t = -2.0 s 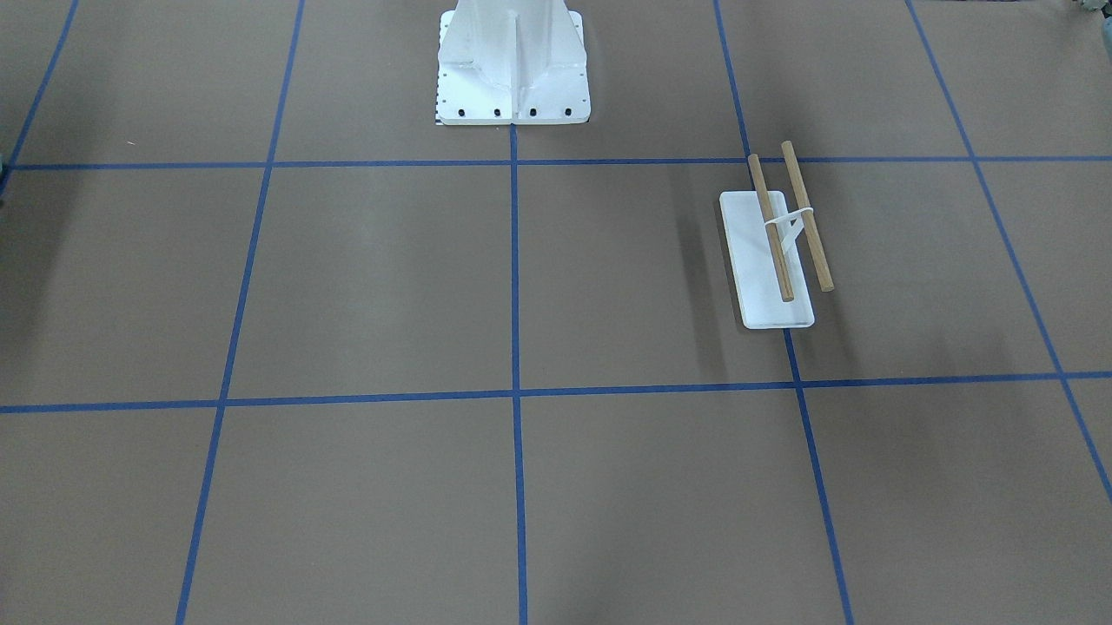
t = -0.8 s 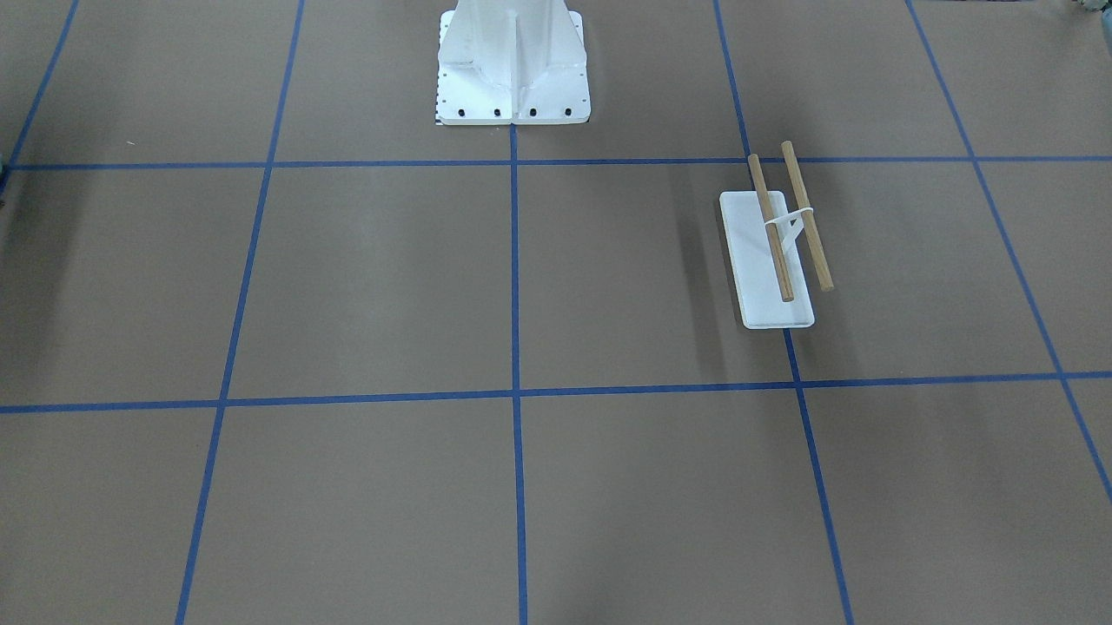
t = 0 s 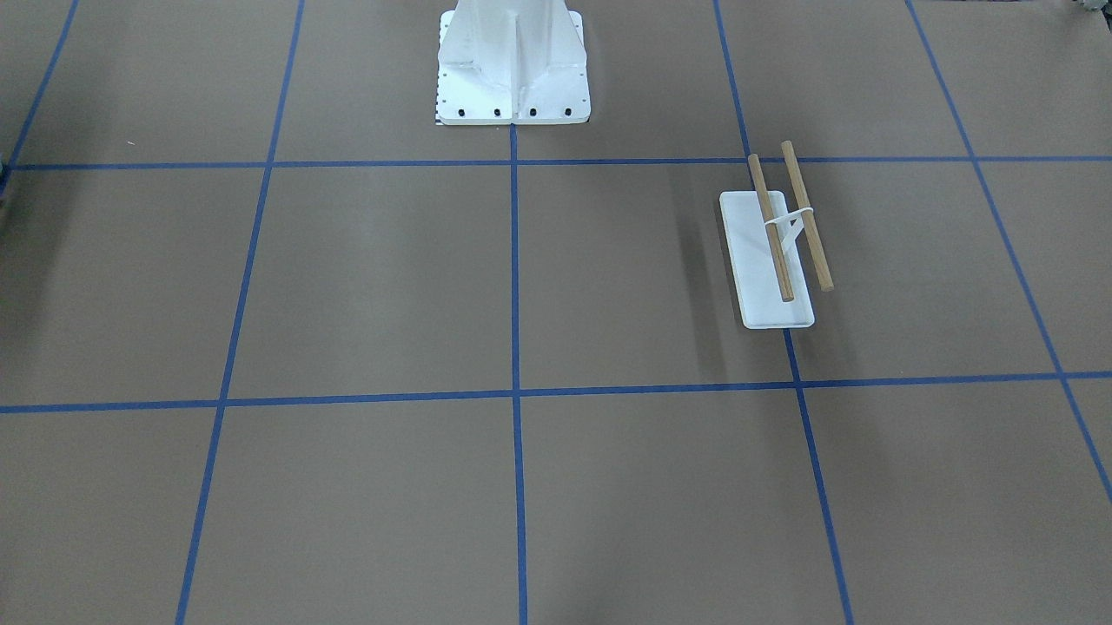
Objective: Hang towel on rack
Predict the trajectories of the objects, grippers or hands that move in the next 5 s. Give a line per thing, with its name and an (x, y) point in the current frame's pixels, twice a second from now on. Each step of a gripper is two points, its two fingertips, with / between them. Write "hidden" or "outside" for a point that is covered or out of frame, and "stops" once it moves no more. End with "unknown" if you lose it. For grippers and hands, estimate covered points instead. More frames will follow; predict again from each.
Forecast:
grey and blue towel: hidden hidden hidden hidden hidden hidden hidden hidden (14, 276) (120, 298) (240, 323)
robot's left gripper: outside outside outside outside outside outside outside outside outside outside (1065, 278)/(1013, 261)
robot's right gripper: outside outside outside outside outside outside outside outside outside outside (134, 307)/(133, 307)

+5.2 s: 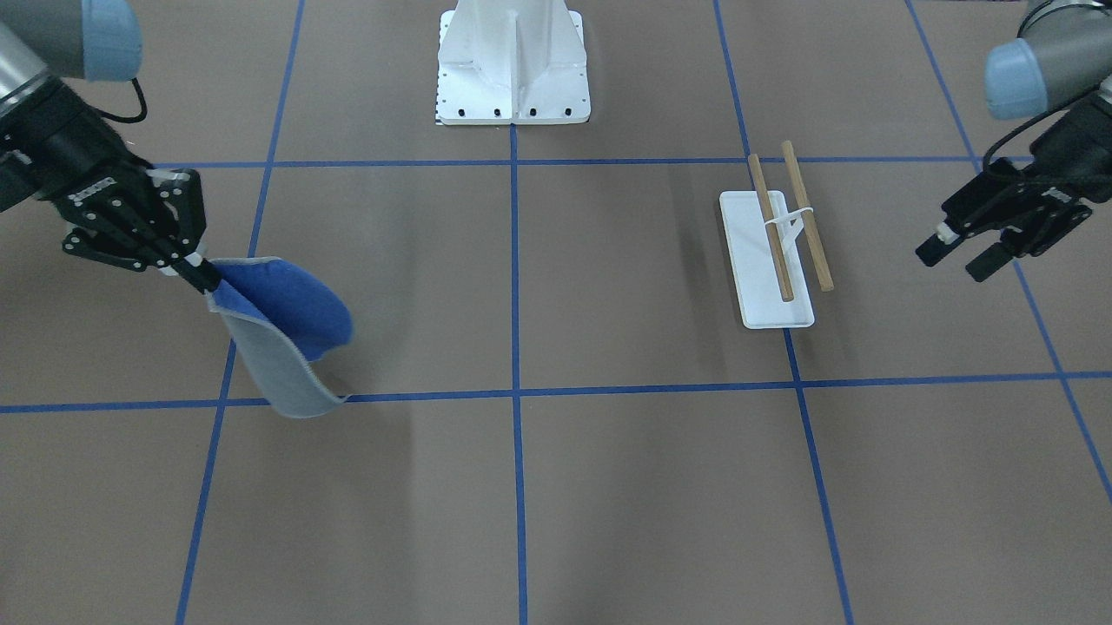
grey and blue towel: (283, 332) (379, 301) (475, 271) (531, 249) (542, 235) (545, 224) (543, 226) (543, 226) (556, 236) (584, 260) (611, 285)
robot's left gripper: (976, 276)/(928, 260) (783, 265)/(741, 261) (656, 255)/(615, 259) (596, 233)/(556, 237) (588, 228)/(548, 231) (587, 229)/(549, 232) (581, 232)/(552, 235) (566, 235)/(561, 236) (564, 235)/(564, 235) (568, 237)/(567, 237) (627, 250)/(627, 250)
robot's right gripper: (213, 287)/(212, 288) (387, 218)/(385, 218) (482, 187)/(482, 188) (529, 167)/(528, 167) (541, 151)/(540, 152) (547, 139)/(545, 140) (547, 139)/(546, 140) (547, 140)/(547, 141) (546, 138)/(544, 140) (537, 128)/(483, 159) (412, 180)/(333, 205)

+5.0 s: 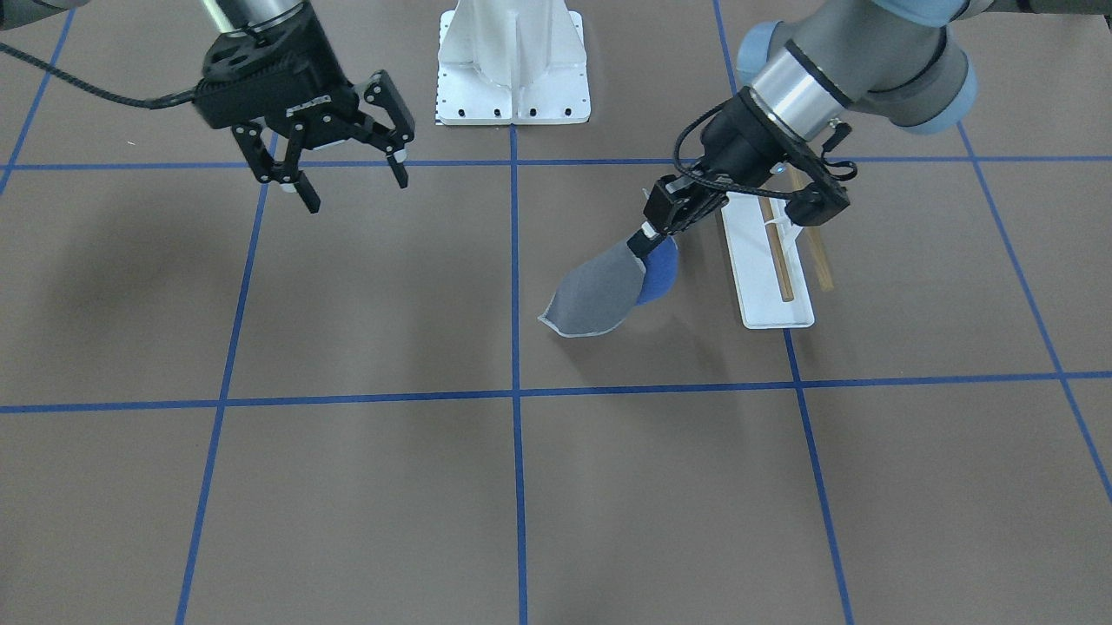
grey and blue towel: (613, 286) (717, 296) (776, 295) (742, 273) (708, 250) (719, 252) (773, 276) (785, 279) stops
robot's left gripper: (636, 250)/(636, 250) (763, 265)/(762, 265) (854, 257)/(854, 257) (793, 275)/(792, 275) (706, 224)/(705, 223) (762, 212)/(761, 212) (863, 257)/(862, 257) (916, 250)/(916, 250) (940, 254)/(920, 248) (998, 264)/(945, 249) outside/(1068, 256)
robot's right gripper: (400, 187)/(319, 210) (241, 290)/(151, 301) (58, 308)/outside outside outside outside outside stops

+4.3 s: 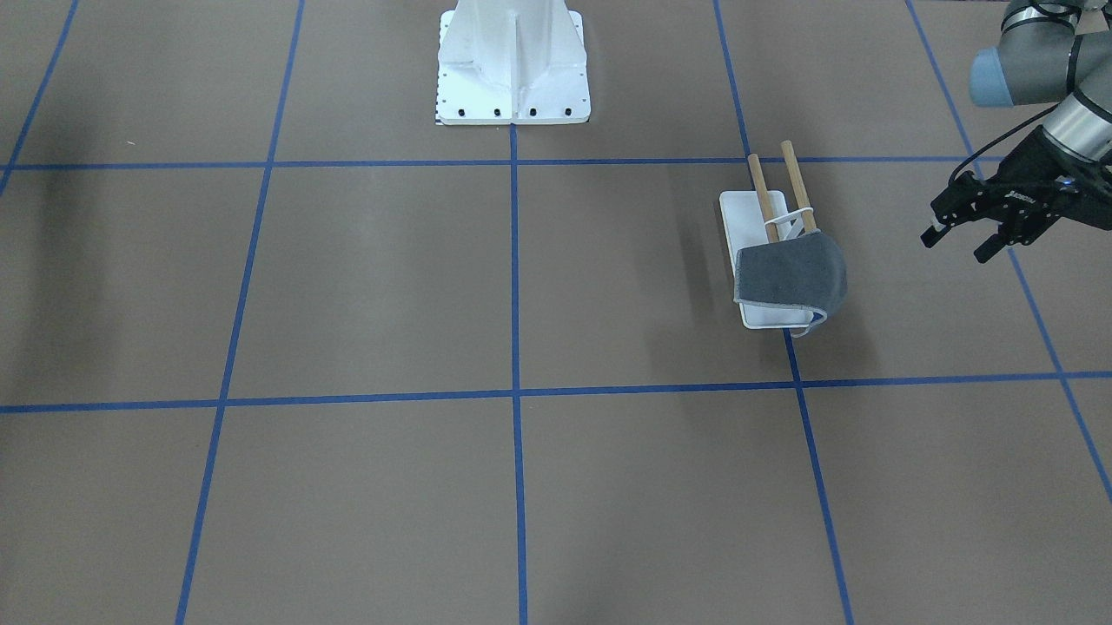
robot's left gripper: (974, 261)/(927, 247) (1084, 270)/(1019, 257) outside outside outside outside stops

